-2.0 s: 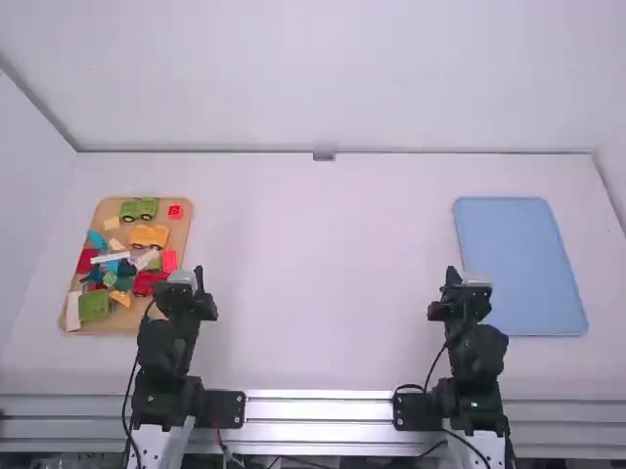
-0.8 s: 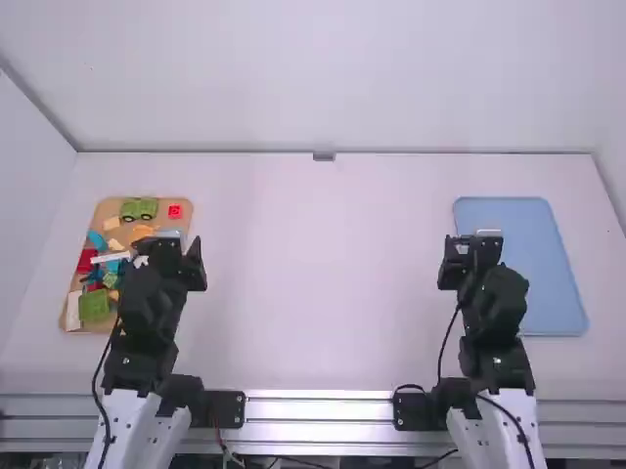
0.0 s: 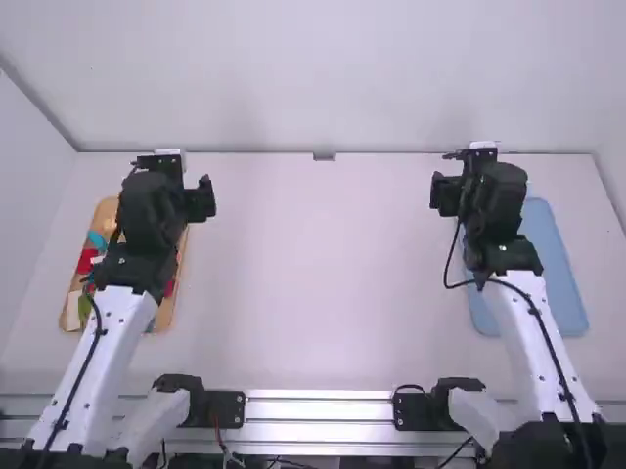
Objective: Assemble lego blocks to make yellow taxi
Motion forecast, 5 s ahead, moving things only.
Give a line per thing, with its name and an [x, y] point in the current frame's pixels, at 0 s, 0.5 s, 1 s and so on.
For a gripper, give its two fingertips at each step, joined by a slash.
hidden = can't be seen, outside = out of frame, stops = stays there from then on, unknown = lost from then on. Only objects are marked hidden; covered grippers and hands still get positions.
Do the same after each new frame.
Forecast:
robot's left gripper: [164, 182]/[206, 180] [128, 183]/[173, 166] [132, 197]/[169, 177] [141, 205]/[176, 185] [138, 238]/[160, 207] [140, 255]/[159, 224] [143, 253]/[159, 221] [147, 251]/[163, 220] [148, 247]/[162, 219] [150, 247]/[163, 219] [154, 249]/[168, 220]
robot's right gripper: [437, 175]/[479, 172] [427, 158]/[474, 153] [427, 156]/[475, 150] [427, 156]/[475, 150] [421, 156]/[468, 150] stops

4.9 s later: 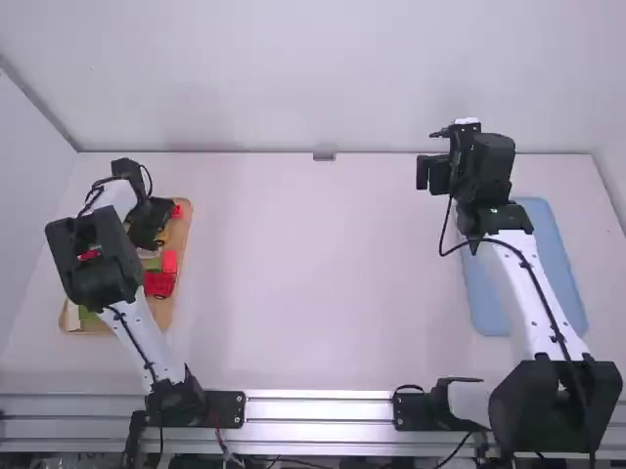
robot's left gripper: [155, 247]/[168, 218] [155, 246]/[164, 216] [160, 248]/[167, 216] [149, 245]/[156, 211] [151, 243]/[155, 214] [156, 247]/[159, 219] [158, 251]/[161, 223] [159, 250]/[161, 227] [155, 251]/[160, 227] [153, 247]/[159, 229] [144, 243]/[153, 225]

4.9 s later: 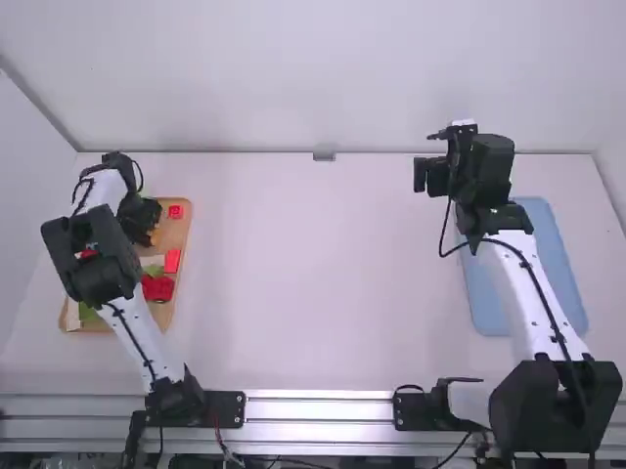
yellow lego car base: [140, 235] [186, 218] [236, 224] [293, 262] [326, 286] stops
robot's left gripper: [147, 245]/[154, 227] [147, 231]/[160, 211] [250, 223]/[272, 228] [313, 266]/[319, 287] [318, 277]/[319, 299] [315, 276]/[317, 298] [314, 272]/[318, 302] [311, 269]/[318, 305] [289, 227]/[313, 258] [193, 205]/[236, 205] [129, 200]/[176, 185]
robot's right gripper: [416, 159]/[461, 152] [415, 161]/[461, 154] [404, 163]/[449, 154] [399, 164]/[444, 153] stops

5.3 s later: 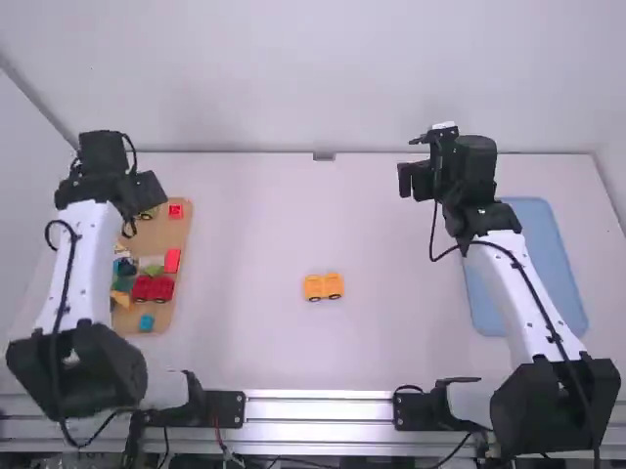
robot's left gripper: [106, 213]/[150, 193] [106, 235]/[142, 212] [107, 250]/[128, 230] [113, 251]/[129, 235] [112, 249]/[128, 233] [113, 251]/[129, 236] [115, 255]/[131, 239] [118, 251]/[127, 242] stops

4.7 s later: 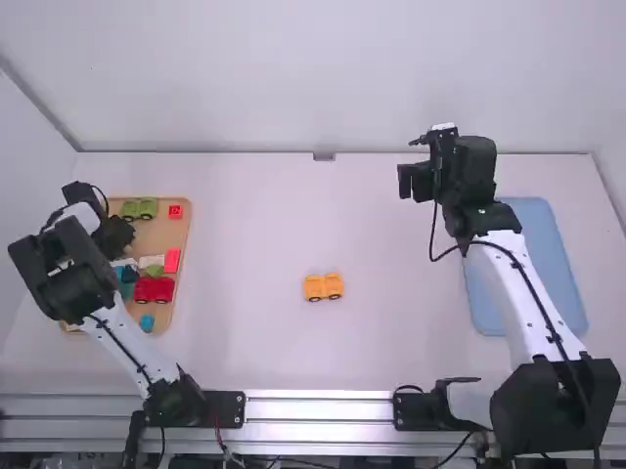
small pale yellow lego brick: hidden hidden hidden hidden [265, 203] [292, 205] [310, 206] [313, 207] stops
robot's left gripper: [119, 252]/[127, 244] [121, 251]/[126, 245] [101, 232]/[107, 227] [169, 203]/[178, 203] [261, 204]/[268, 211] [285, 202]/[290, 209] [303, 204]/[307, 212] [306, 206]/[310, 214] [309, 207]/[313, 215] [309, 206]/[313, 214] [306, 204]/[325, 240]
robot's right gripper: [399, 166]/[443, 156] [399, 166]/[443, 156] [384, 167]/[425, 153] [356, 164]/[388, 146] [324, 192]/[338, 184] [314, 205]/[322, 200] [308, 209]/[316, 204] [309, 210]/[318, 205] [307, 210]/[315, 206] [309, 208]/[314, 206] [311, 206]/[317, 203]

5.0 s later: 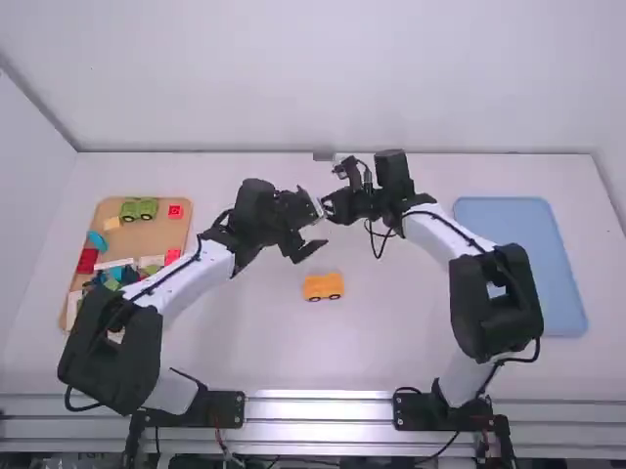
small pale yellow lego brick: [318, 208] [318, 221] [313, 227] [309, 232] [310, 230] [306, 236] [288, 266] [285, 283] stops
robot's left gripper: [306, 204]/[325, 240] [295, 200]/[306, 234] [302, 212]/[307, 247] [305, 219]/[310, 248] [308, 224]/[310, 241] [306, 231]/[308, 240] [283, 262]/[286, 272] [280, 278]/[281, 288] [280, 280]/[279, 291] [286, 273]/[279, 308] [270, 247]/[268, 284]
robot's right gripper: [311, 206]/[317, 203] [318, 222]/[321, 214] [317, 230]/[317, 219] [311, 234]/[310, 223] [310, 234]/[309, 223] [310, 243]/[308, 205] [332, 212]/[344, 181] [334, 211]/[348, 182] [334, 210]/[348, 181] [335, 209]/[349, 180] [340, 207]/[357, 177]

